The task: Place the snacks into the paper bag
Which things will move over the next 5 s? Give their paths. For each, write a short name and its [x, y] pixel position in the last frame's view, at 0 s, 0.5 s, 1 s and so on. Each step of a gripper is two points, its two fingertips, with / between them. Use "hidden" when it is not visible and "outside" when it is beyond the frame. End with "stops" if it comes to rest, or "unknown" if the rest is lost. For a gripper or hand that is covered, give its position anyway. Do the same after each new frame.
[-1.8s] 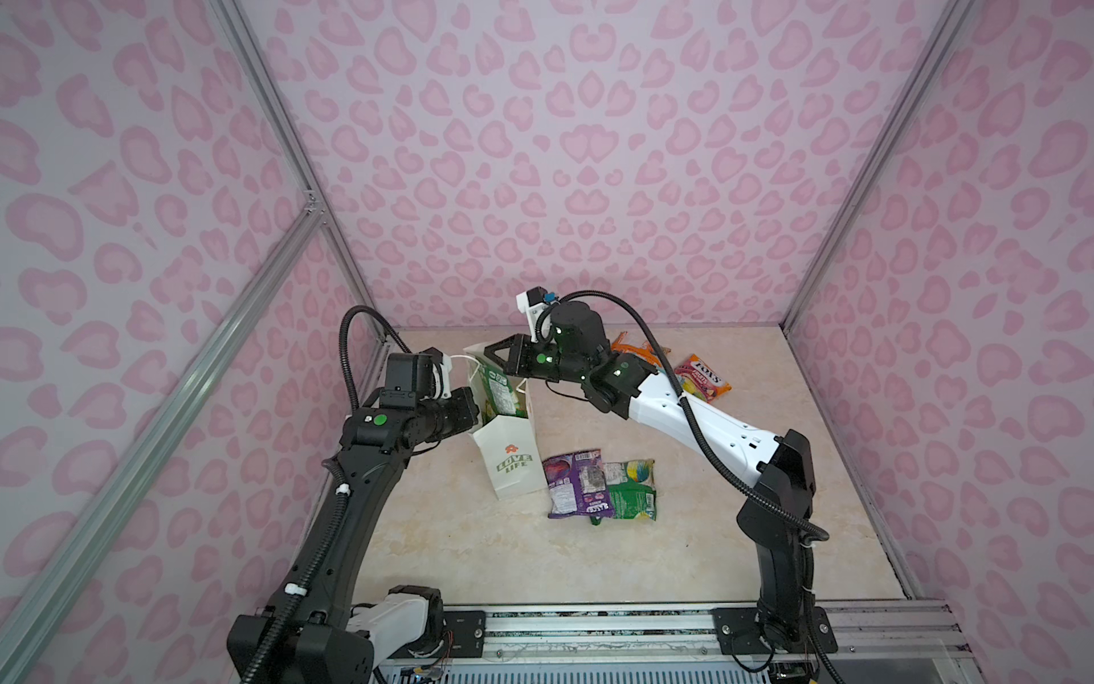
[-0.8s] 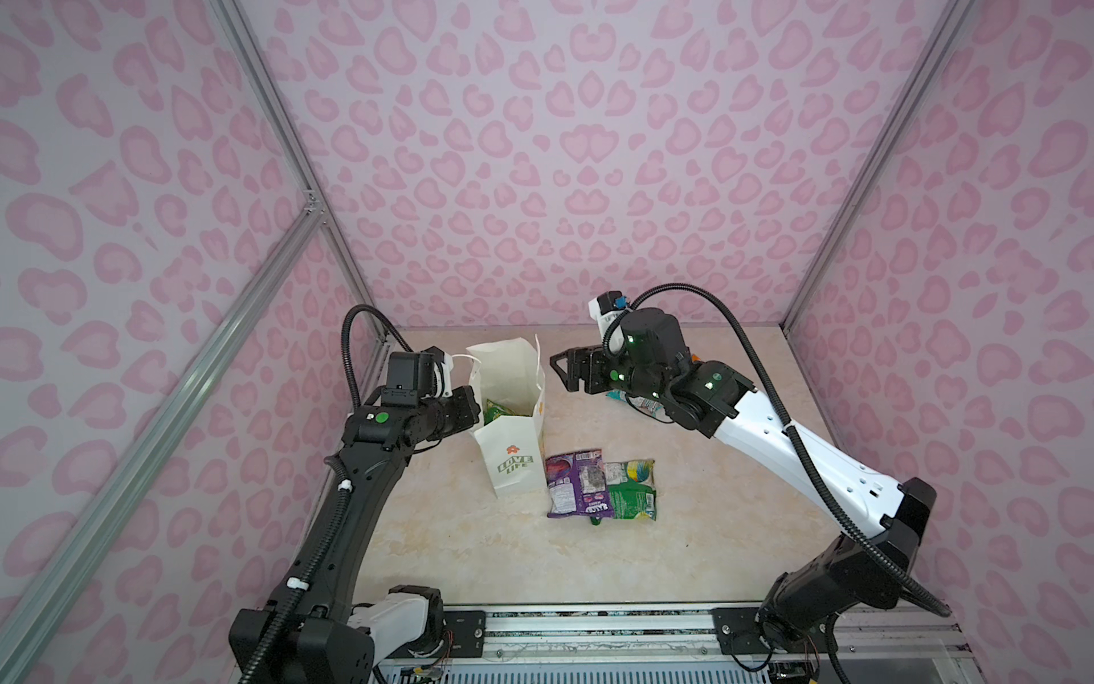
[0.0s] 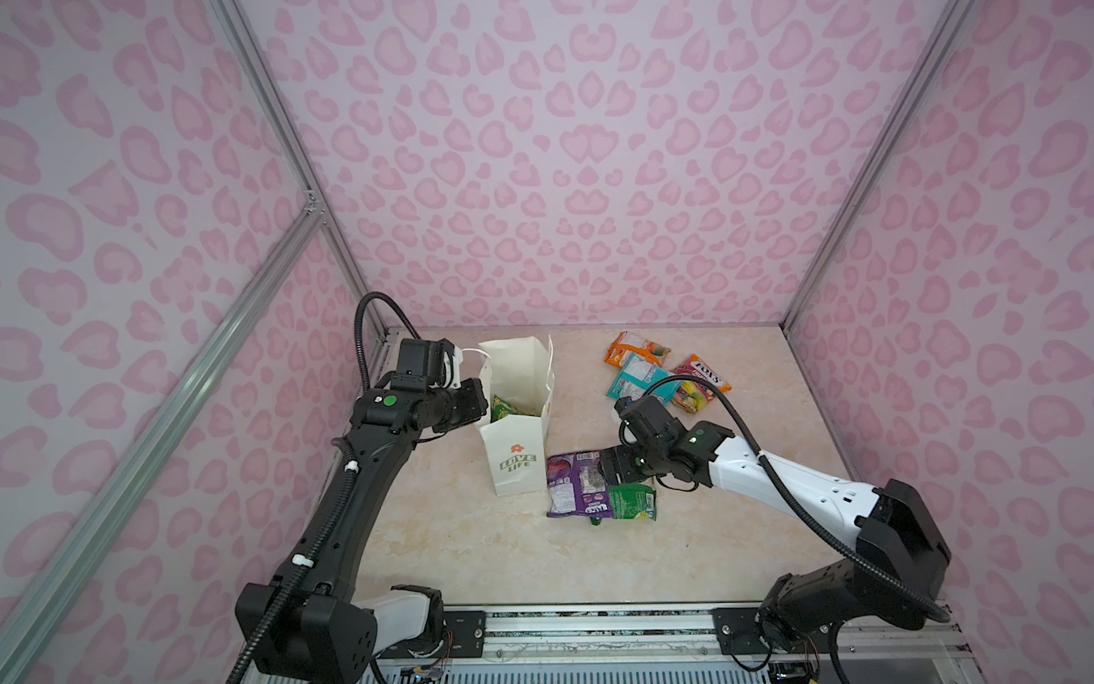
purple snack packet: [578, 484] [578, 484] [578, 484] [577, 484] [576, 480] [576, 470] [597, 445] [619, 420] [616, 374] [574, 344] [516, 333]
robot's right gripper: [600, 468]/[637, 458] [582, 466]/[613, 460] [581, 464]/[605, 461] [573, 463]/[593, 463] [570, 458]/[575, 458] [570, 448]/[572, 448] [587, 431]/[589, 431] [613, 398]/[615, 398] [631, 348]/[634, 347] [560, 293]/[563, 292] [512, 302]/[515, 302]

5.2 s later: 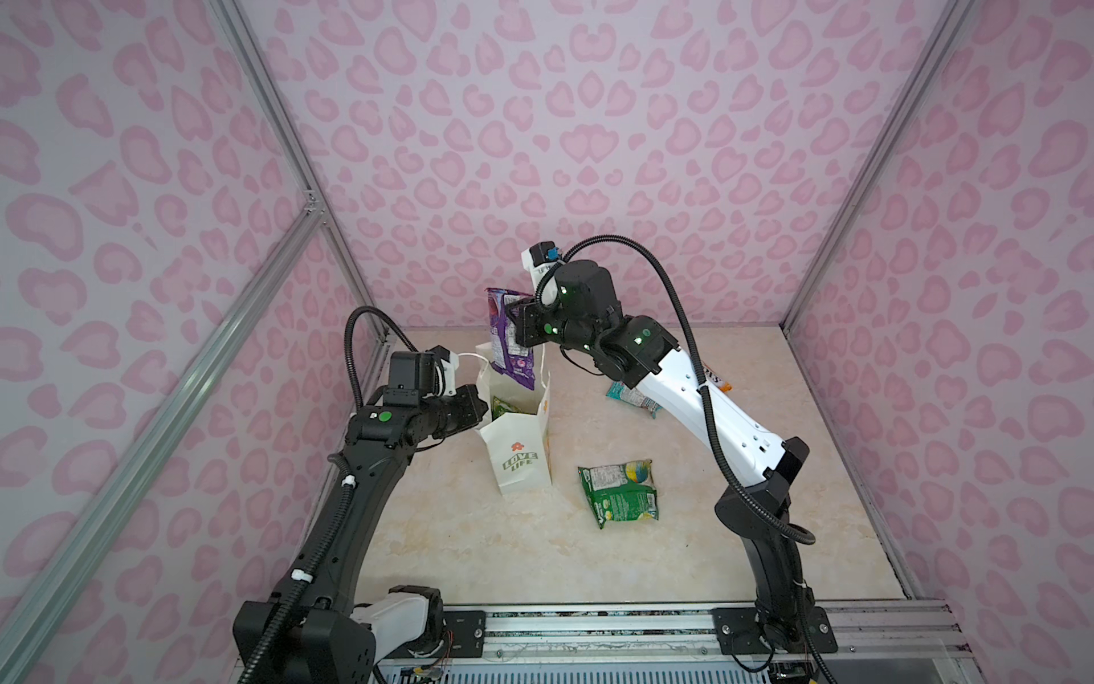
white paper bag: [516, 419] [516, 419] [516, 419] [516, 419] [517, 419] [520, 418] [533, 417] [556, 424] stops
purple snack packet: [513, 337] [517, 355] [517, 373] [516, 398] [516, 410] [517, 410] [532, 410] [564, 414] stops
robot's left gripper: [486, 407]/[488, 407] [487, 407]/[488, 406] [486, 407]/[488, 406] [487, 407]/[488, 406] [487, 407]/[488, 406] [487, 407]/[488, 406] [507, 404]/[508, 403] [515, 403]/[530, 398] [495, 380]/[531, 377] [517, 383]/[535, 384] [519, 388]/[521, 388]
robot's right gripper: [505, 309]/[508, 308] [511, 330]/[514, 329] [505, 350]/[508, 350] [498, 358]/[512, 356] [492, 343]/[532, 330] [537, 354]/[579, 338] [571, 350]/[573, 350] [597, 360]/[598, 360] [596, 365]/[598, 365] [602, 368]/[604, 367] [594, 361]/[595, 361]

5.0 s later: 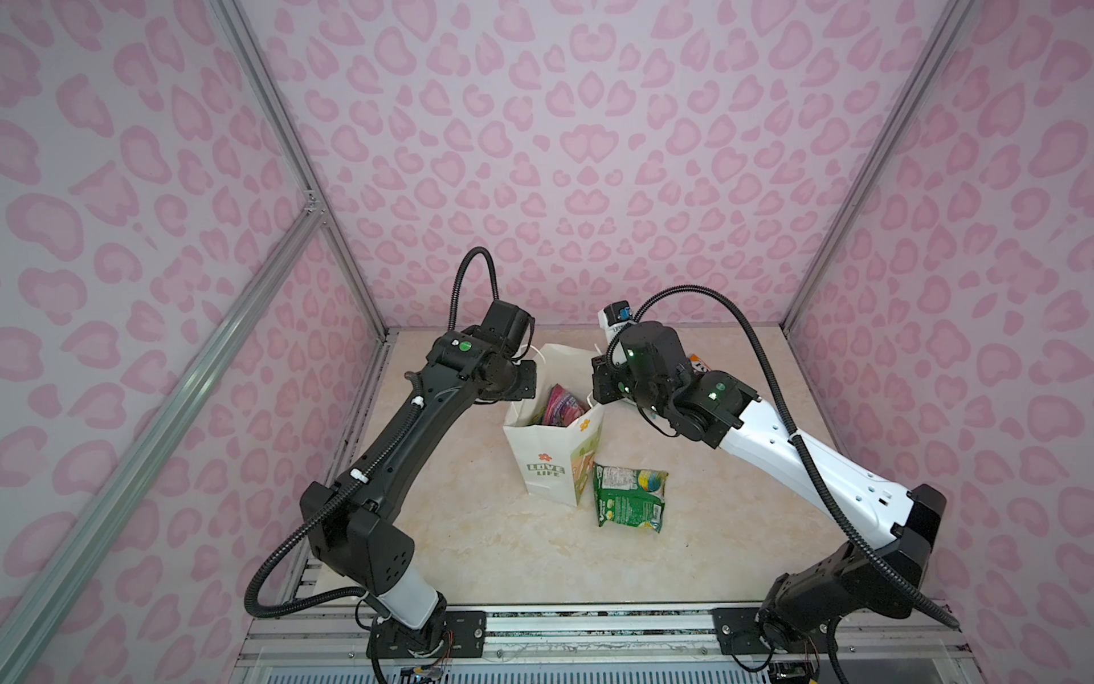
robot's right gripper: [594, 361]/[595, 361] [578, 357]/[615, 347] [668, 394]/[714, 395] [651, 469]/[688, 475] [638, 477]/[669, 489] [642, 473]/[669, 488] [635, 470]/[655, 482] [629, 473]/[644, 485] [624, 482]/[648, 492] [627, 486]/[638, 491] [634, 475]/[639, 477]

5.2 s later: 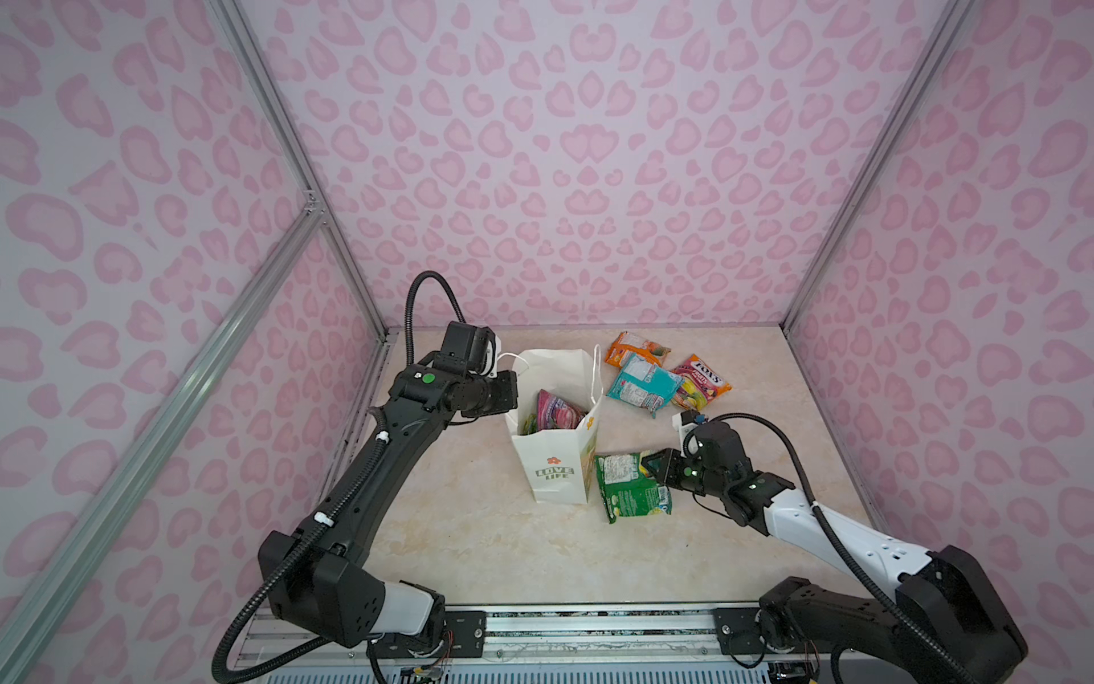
dark green snack packet: [632, 484] [657, 444] [665, 384] [627, 319] [579, 310] [578, 341] [578, 373] [561, 395] [566, 407] stops
robot's right gripper: [643, 461]/[648, 463] [674, 427]/[679, 428] [689, 361]/[694, 362] [652, 287]/[658, 287] [571, 276]/[577, 276] [566, 321]/[572, 320] [581, 345]/[588, 343] [555, 365]/[562, 363] [555, 390]/[561, 387] [535, 377]/[572, 359] [531, 362]/[570, 339]

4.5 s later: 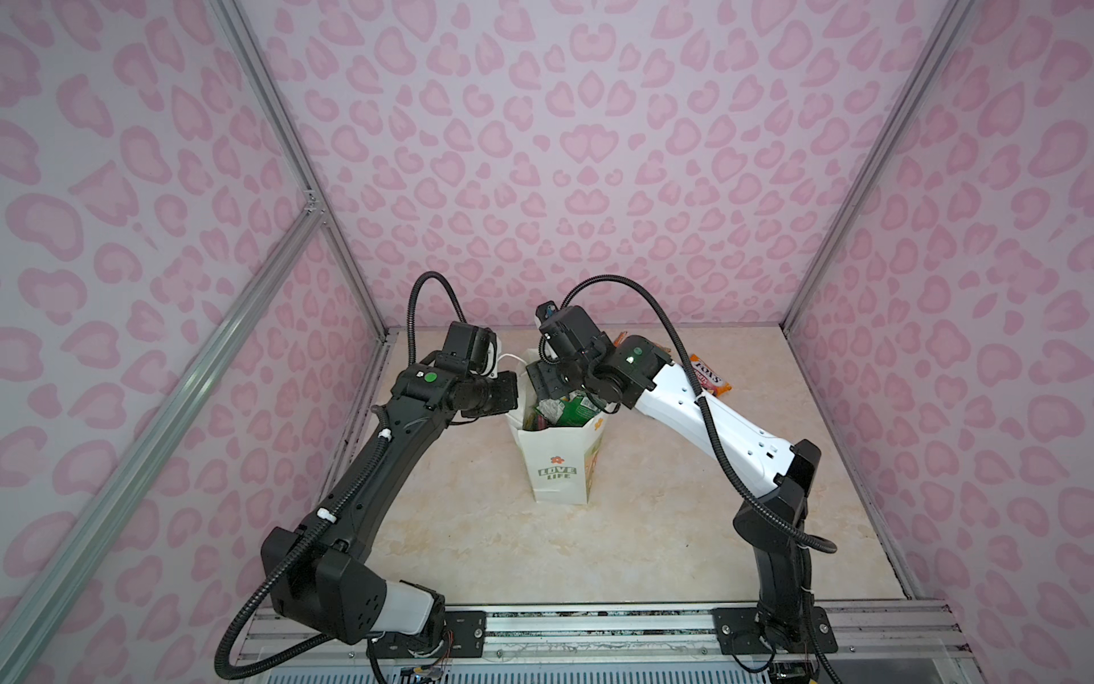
robot's right gripper: [534, 375]/[573, 357] [531, 361]/[571, 337] [551, 358]/[558, 355] [553, 373]/[555, 373] [558, 388]/[565, 386] [549, 347]/[591, 335] [655, 362]/[695, 369] [662, 389]/[694, 405] [655, 375]/[680, 392] [637, 371]/[658, 385] [631, 374]/[647, 384]

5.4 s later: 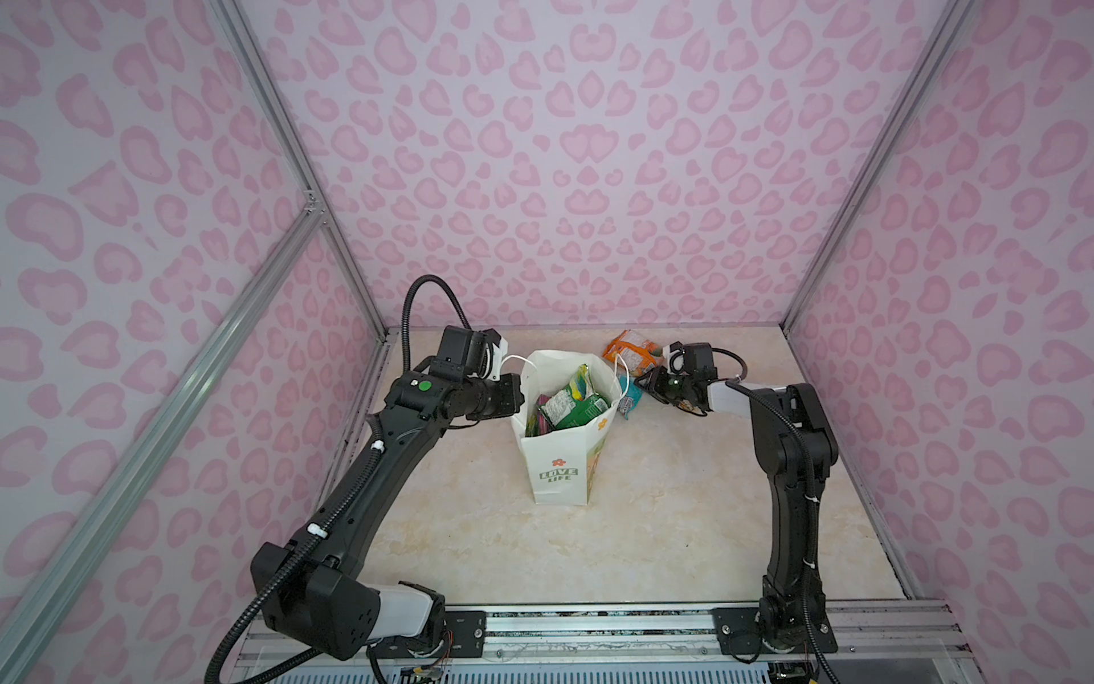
teal snack packet: [626, 393] [626, 398] [634, 397] [651, 383] [664, 353] [640, 346] [592, 358] [570, 371] [567, 386] [564, 400] [562, 411]
robot's right gripper: [634, 382]/[642, 387] [640, 388]/[640, 388] [649, 374]/[650, 375] [665, 360]/[666, 361] [677, 340]/[678, 341] [665, 281]/[666, 281] [590, 301]/[591, 301] [576, 367]/[577, 366] [561, 375]/[562, 375] [545, 381]/[546, 381] [560, 405]/[561, 404]

